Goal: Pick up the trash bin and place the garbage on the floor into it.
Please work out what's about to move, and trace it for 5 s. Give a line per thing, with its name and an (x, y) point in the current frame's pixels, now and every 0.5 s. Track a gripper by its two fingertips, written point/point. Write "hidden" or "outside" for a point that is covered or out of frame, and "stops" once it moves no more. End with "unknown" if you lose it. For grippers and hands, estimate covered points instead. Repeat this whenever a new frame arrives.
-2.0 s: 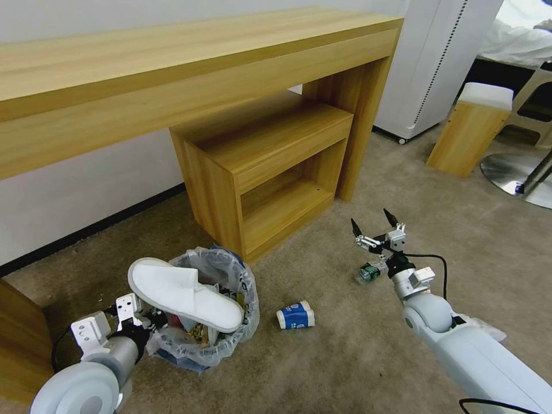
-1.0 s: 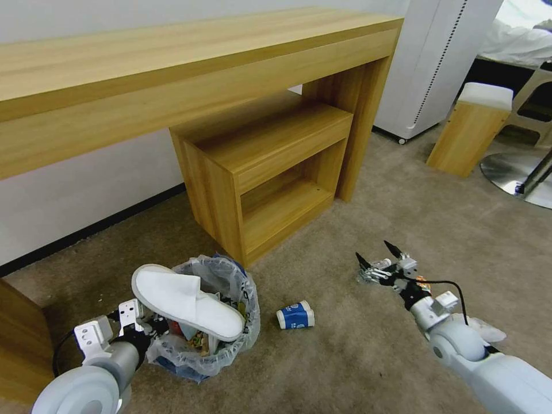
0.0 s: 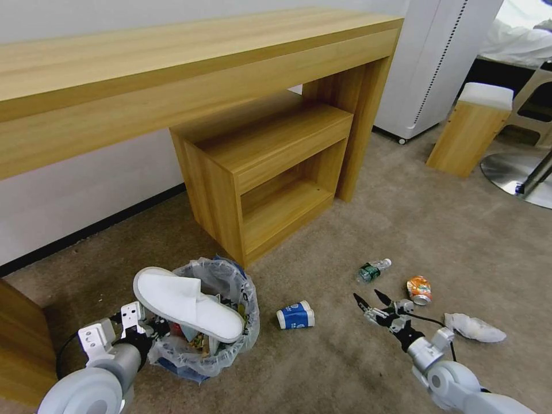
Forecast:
blue and white paper cup: (296, 316) (296, 316) (296, 316) (296, 316) (296, 316) (296, 316) (295, 317) (295, 319) (301, 318) (303, 287) (285, 259)
robot's right gripper: (375, 291)/(354, 295) (353, 303)/(335, 307) (345, 310)/(328, 315) (334, 311)/(317, 316) (322, 316)/(306, 323) (317, 316)/(300, 323) (306, 318)/(289, 326) (299, 318)/(290, 322) (301, 315)/(301, 315) (303, 288)/(303, 288) (291, 259)/(291, 259)

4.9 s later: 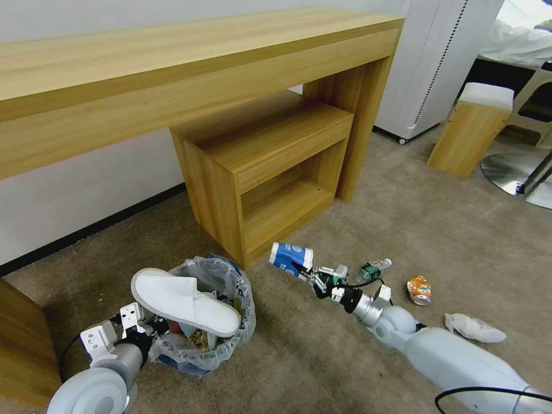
blue trash bin with plastic liner: (203, 315) (205, 315) (206, 311) (208, 308) (211, 308) (213, 308) (215, 307) (216, 304) (216, 301) stops
white slipper: (184, 302) (186, 302) (186, 298) (188, 297) (189, 297) (192, 297) (194, 297) (194, 295) (195, 293) (196, 291) (201, 289)
blue and white paper cup: (292, 260) (257, 255) (226, 264) (228, 280) (227, 283) (227, 281) (230, 279) (227, 283) (224, 288) stops
robot's left gripper: (169, 310)/(169, 310) (172, 311)/(172, 311) (173, 307)/(173, 307) (173, 305)/(173, 305) (177, 304)/(178, 304) (178, 304)/(178, 304) (181, 303)/(181, 303) (181, 300)/(181, 300) (181, 295)/(181, 295) stops
robot's right gripper: (294, 264)/(294, 264) (264, 260)/(264, 260) (229, 269)/(229, 269) (235, 291)/(235, 292) (231, 294)/(231, 294) (235, 289)/(235, 289) (235, 284)/(235, 284) (230, 285)/(230, 285) (230, 294)/(230, 294) (221, 294)/(221, 295) (227, 288)/(227, 288)

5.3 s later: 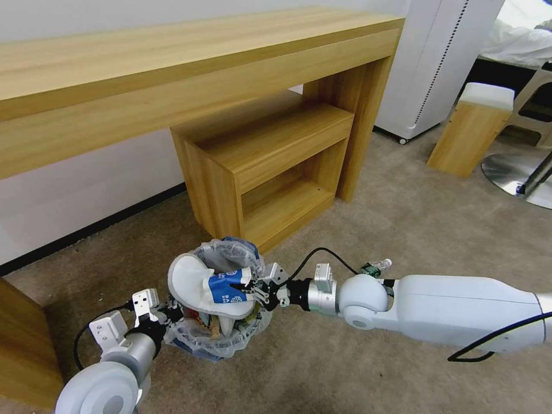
white slipper: (208, 288) (204, 289) (200, 287) (198, 287) (198, 285) (196, 287) (191, 290) stops
crumpled white plastic bag: hidden hidden hidden hidden hidden hidden hidden (475, 328) (475, 328) (466, 322) (450, 313)
robot's left gripper: (184, 295)/(184, 294) (184, 295)/(184, 295) (182, 294)/(182, 294) (180, 295)/(180, 295) (179, 293)/(179, 293) (176, 296)/(176, 296) (172, 300)/(172, 300) stops
robot's right gripper: (234, 286)/(234, 286) (227, 275)/(219, 295) (238, 269)/(223, 308) (245, 266)/(231, 306) (256, 267)/(242, 306) (279, 244)/(260, 276) (327, 217)/(301, 236) (380, 221)/(348, 229) (398, 221)/(364, 225) (400, 221)/(366, 224) (404, 221)/(369, 224)

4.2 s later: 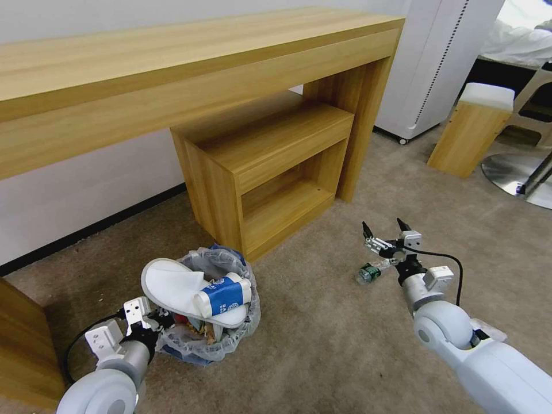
crumpled white plastic bag: (475, 328) (460, 318) (444, 309) (429, 299) (413, 291) (403, 286) (400, 285) (400, 285) (393, 281) (383, 277) (371, 272)
robot's right gripper: (398, 220)/(364, 223) (403, 222)/(368, 225) (405, 220)/(370, 222) (407, 220)/(372, 221) (409, 220)/(373, 221) (408, 215)/(372, 217) (406, 208)/(369, 210) (410, 208)/(374, 210) (414, 205)/(376, 207) (415, 207)/(377, 209) (418, 208)/(380, 210)

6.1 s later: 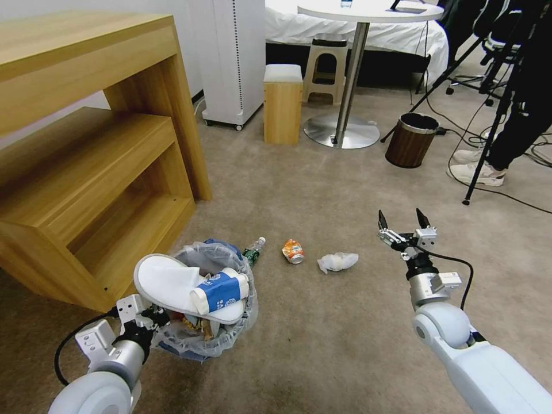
crumpled white plastic bag: (337, 262) (339, 269) (342, 277) (343, 287) (346, 293) (346, 293) (346, 293) (346, 293) (346, 293) (344, 294) (337, 295)
robot's right gripper: (418, 210)/(380, 212) (418, 210)/(380, 212) (418, 210)/(381, 212) (418, 210)/(381, 213) (419, 211)/(382, 213) (429, 230)/(393, 237) (443, 277)/(410, 287) (418, 267)/(398, 291) (396, 264)/(380, 288) (373, 266)/(361, 291) (360, 268)/(348, 293)

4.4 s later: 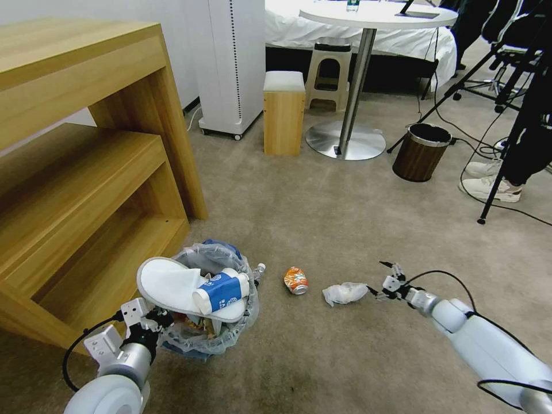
blue trash bin with plastic liner: (209, 299) (207, 297) (208, 296) (208, 295) (209, 294) (209, 293) (208, 296) (205, 301) (204, 310) (201, 324) (200, 325)
white slipper: (190, 290) (188, 287) (188, 287) (189, 286) (189, 285) (190, 285) (189, 287) (187, 292) (188, 298) (188, 307) (189, 307)
blue and white paper cup: (222, 292) (220, 289) (221, 288) (221, 288) (222, 287) (222, 287) (220, 289) (217, 294) (219, 301) (221, 310) (221, 312)
crumpled white plastic bag: (346, 293) (337, 295) (336, 294) (334, 294) (333, 293) (329, 294) (325, 286) (313, 269) (297, 250) (292, 245) (282, 236)
robot's left gripper: (170, 298)/(170, 298) (168, 296)/(168, 296) (170, 294)/(170, 294) (171, 295)/(171, 295) (170, 294)/(170, 294) (172, 293)/(172, 293) (169, 296)/(169, 296) (166, 301)/(166, 301) (168, 307)/(168, 307) (168, 315)/(168, 315) (167, 313)/(167, 313)
robot's right gripper: (379, 263)/(366, 287) (361, 269)/(349, 294) (361, 275)/(349, 300) (360, 276)/(350, 301) (350, 278)/(342, 298) (346, 286)/(343, 293) (343, 282)/(343, 282) (330, 265)/(330, 265) (314, 244)/(313, 244) (309, 239)/(309, 239) (298, 227)/(298, 227)

